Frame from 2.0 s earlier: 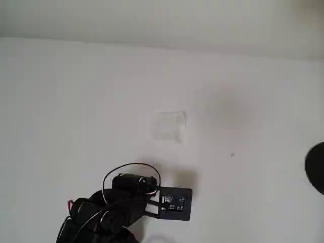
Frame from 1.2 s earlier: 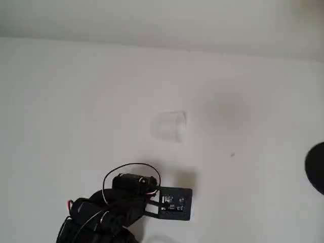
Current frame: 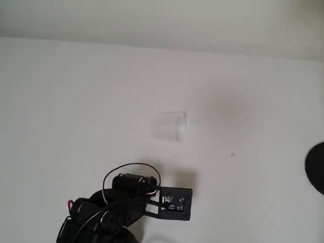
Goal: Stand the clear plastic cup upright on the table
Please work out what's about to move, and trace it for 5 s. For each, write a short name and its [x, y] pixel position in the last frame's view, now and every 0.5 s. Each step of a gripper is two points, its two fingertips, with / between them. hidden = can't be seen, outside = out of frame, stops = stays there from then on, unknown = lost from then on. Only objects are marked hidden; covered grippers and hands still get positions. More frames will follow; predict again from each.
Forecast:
clear plastic cup: [170, 127] [170, 127] [170, 127] [170, 127] [171, 128] [170, 126] [154, 103] [142, 98] [141, 125] [157, 129] [172, 126]
black robot gripper: [152, 189]/[152, 181] [150, 178]/[146, 147] [148, 167]/[140, 114] [161, 156]/[161, 99] [166, 151]/[170, 104] [166, 148]/[169, 107] [156, 122]/[145, 88] [151, 110]/[127, 87] [157, 128]/[127, 119] [173, 131]/[142, 123] [189, 129]/[158, 123]

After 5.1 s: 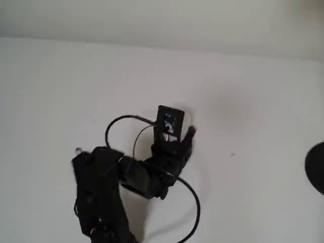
black robot gripper: [192, 128]/[160, 123] [195, 125]/[147, 127] [187, 130]/[135, 114] [166, 156]/[153, 130] [158, 182]/[154, 169] [155, 193]/[154, 185] stops

